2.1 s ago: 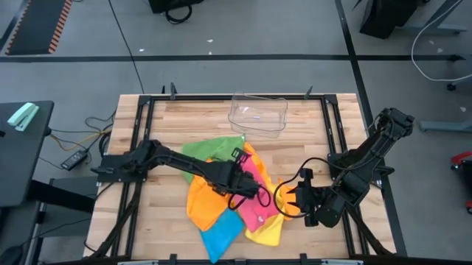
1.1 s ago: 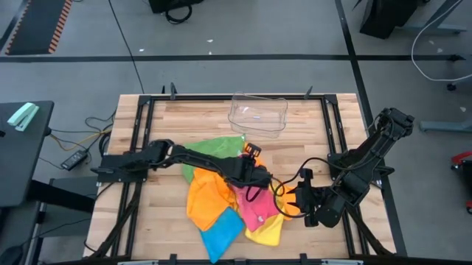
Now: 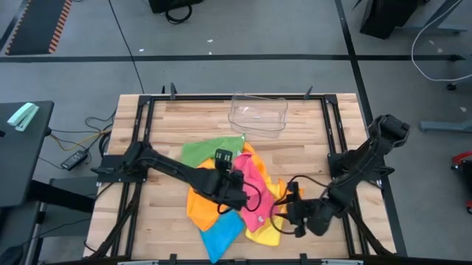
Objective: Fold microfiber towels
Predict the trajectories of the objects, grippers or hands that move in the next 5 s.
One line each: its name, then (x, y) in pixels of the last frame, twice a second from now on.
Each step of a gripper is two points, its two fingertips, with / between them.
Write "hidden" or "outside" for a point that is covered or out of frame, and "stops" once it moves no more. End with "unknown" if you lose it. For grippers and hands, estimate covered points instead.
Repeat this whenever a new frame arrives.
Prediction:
robot's left gripper: (227, 163)/(226, 170) (222, 164)/(221, 170) (221, 166)/(220, 172) stops
robot's right gripper: (274, 214)/(273, 205) (254, 214)/(253, 205) (253, 213)/(251, 206) (255, 211)/(254, 209) (269, 215)/(269, 213) (283, 217)/(283, 215) (277, 220)/(275, 214) (277, 218)/(273, 211) (277, 213)/(274, 206) (278, 214)/(275, 207) (279, 208)/(276, 201)

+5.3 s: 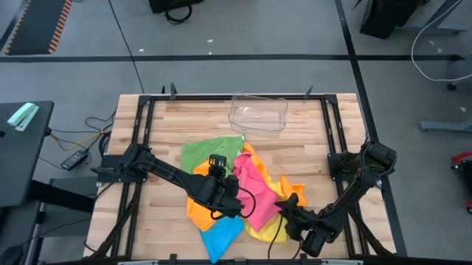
pink microfiber towel: (256, 194) (256, 194) (256, 194) (256, 193) (258, 188) (259, 183) (261, 179) (257, 165) (254, 160) (252, 159) (250, 158)
robot's left gripper: (221, 170)/(220, 175) (221, 170)/(220, 175) (221, 170)/(221, 175) (227, 175)/(226, 180) (244, 194)/(242, 201) (254, 196)/(252, 204) (264, 211)/(262, 217) (256, 190)/(258, 195) (250, 171)/(253, 177) (252, 163)/(254, 168) (252, 166)/(252, 168)
robot's right gripper: (277, 210)/(275, 203) (277, 208)/(275, 203) (277, 207)/(277, 207) (279, 203)/(279, 203) (284, 187)/(284, 187) (275, 175)/(275, 175) (270, 163)/(270, 162) (263, 143)/(263, 143) (256, 136)/(256, 136) (256, 134)/(256, 134) (261, 145)/(261, 145)

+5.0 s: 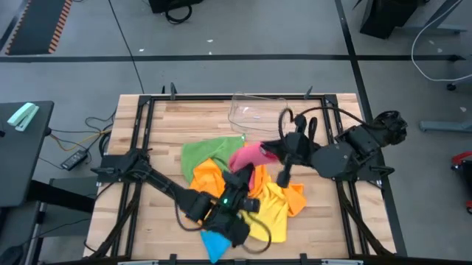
pink microfiber towel: (250, 158) (278, 195) (280, 204) (266, 195) (260, 191) (257, 188) (255, 186) (252, 185) (249, 183) stops
robot's left gripper: (252, 166)/(252, 168) (253, 205)/(253, 207) (254, 203)/(254, 205) (252, 198)/(252, 200) (261, 192)/(260, 198) (261, 183)/(260, 190) (241, 184)/(241, 190) (242, 192)/(241, 199) (258, 196)/(256, 202) (266, 192)/(263, 198) (264, 187)/(262, 193)
robot's right gripper: (261, 145)/(261, 145) (288, 188)/(288, 188) (304, 201)/(304, 201) (265, 168)/(265, 167) (256, 163)/(256, 163) (257, 163)/(257, 163) (262, 175)/(262, 175) (261, 170)/(261, 169) (250, 167)/(250, 167) stops

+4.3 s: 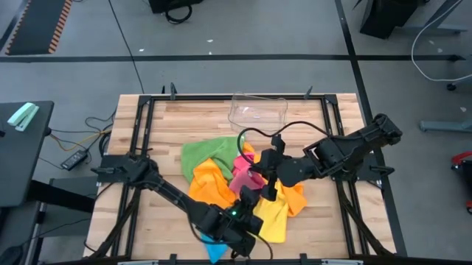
robot's left gripper: (263, 190)/(260, 198) (266, 186)/(264, 193) (260, 191)/(259, 195) (262, 190)/(260, 194) (266, 178)/(265, 183) (253, 191)/(253, 193) (243, 197)/(243, 199) (240, 194)/(240, 195) (240, 185)/(241, 193) (243, 184)/(246, 191) (260, 203)/(259, 208)

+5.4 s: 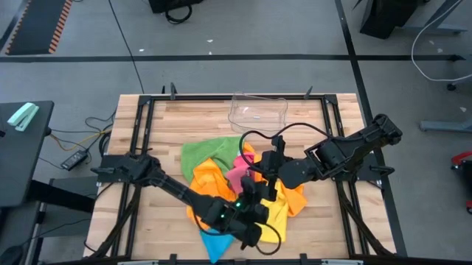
pink microfiber towel: (240, 181) (240, 181) (239, 180) (238, 177) (240, 179) (246, 187) (248, 188) (246, 186) (243, 181) stops
robot's left gripper: (266, 183)/(266, 189) (250, 190)/(250, 194) (238, 185)/(239, 188) (228, 160)/(229, 163) (227, 156)/(231, 167) (229, 162)/(232, 175) (234, 177)/(236, 191) (235, 182)/(236, 195) (234, 175)/(236, 187) (232, 171)/(234, 181) (224, 174)/(224, 175)
robot's right gripper: (249, 167)/(249, 167) (249, 167)/(249, 167) (249, 167)/(249, 167) (249, 167)/(249, 167) (252, 172)/(252, 172) (257, 182)/(257, 181) (259, 183)/(259, 183) (253, 173)/(253, 172) (248, 168)/(248, 167) (245, 161)/(245, 161) (248, 165)/(248, 165)

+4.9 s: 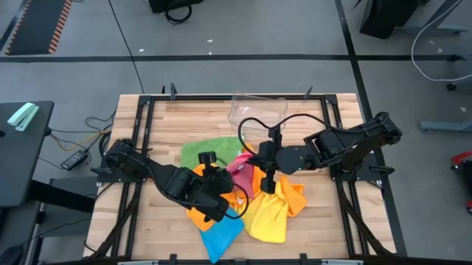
pink microfiber towel: (240, 178) (243, 190) (256, 209) (268, 216) (261, 208) (264, 211) (263, 211) (261, 206) (259, 205) (259, 205) (245, 202)
robot's left gripper: (226, 173)/(227, 176) (226, 185)/(226, 187) (226, 202)/(225, 204) (234, 210)/(232, 217) (237, 187)/(234, 202) (239, 198)/(237, 204) (240, 196)/(238, 201) (249, 191)/(244, 206) (249, 188)/(246, 199) (248, 195)/(247, 202) (238, 192)/(238, 193)
robot's right gripper: (247, 162)/(247, 162) (258, 184)/(258, 184) (276, 210)/(276, 210) (271, 206)/(271, 206) (271, 206)/(271, 206) (274, 207)/(274, 206) (273, 203)/(273, 203) (269, 197)/(269, 197) (269, 197)/(269, 197) (269, 197)/(269, 197) (272, 205)/(272, 204)

